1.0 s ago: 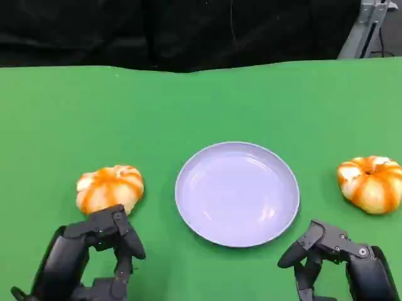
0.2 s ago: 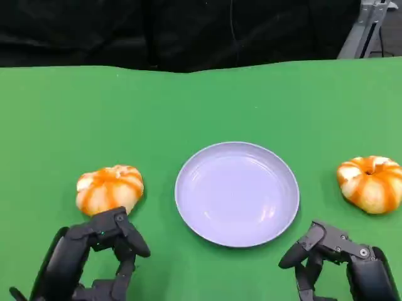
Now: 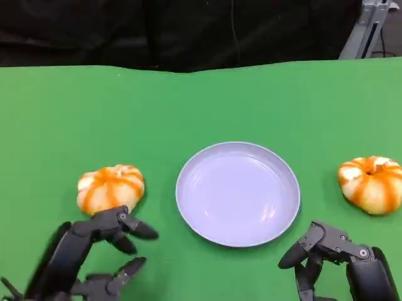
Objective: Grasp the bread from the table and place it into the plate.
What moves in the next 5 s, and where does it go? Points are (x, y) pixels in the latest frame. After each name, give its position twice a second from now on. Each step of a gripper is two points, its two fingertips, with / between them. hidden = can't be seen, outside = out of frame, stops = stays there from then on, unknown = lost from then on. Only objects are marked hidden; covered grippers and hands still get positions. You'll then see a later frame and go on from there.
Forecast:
orange-striped bread bun: (110, 192) (110, 192) (110, 192) (110, 192) (115, 188) (133, 170) (158, 147) (200, 160) (228, 175) (224, 194) (224, 195)
left gripper: (145, 259)/(157, 236) (122, 245)/(137, 170) (120, 219)/(134, 151) (116, 214)/(130, 162) (122, 206)/(132, 168) (144, 192)/(148, 158) (165, 173)/(172, 139) (204, 187)/(215, 152) (229, 201)/(244, 164) (223, 214)/(254, 153) (217, 193)/(249, 128)

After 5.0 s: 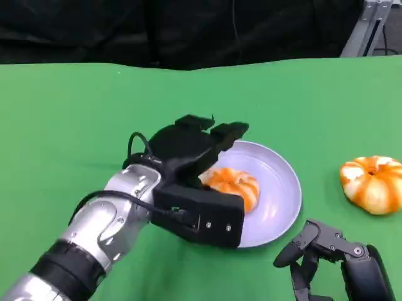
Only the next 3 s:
left gripper: (217, 192)/(248, 126) (174, 208)/(197, 125) (153, 228)/(171, 146) (138, 238)/(156, 185) (126, 245)/(145, 229) (119, 250)/(139, 255) (122, 250)/(141, 254)

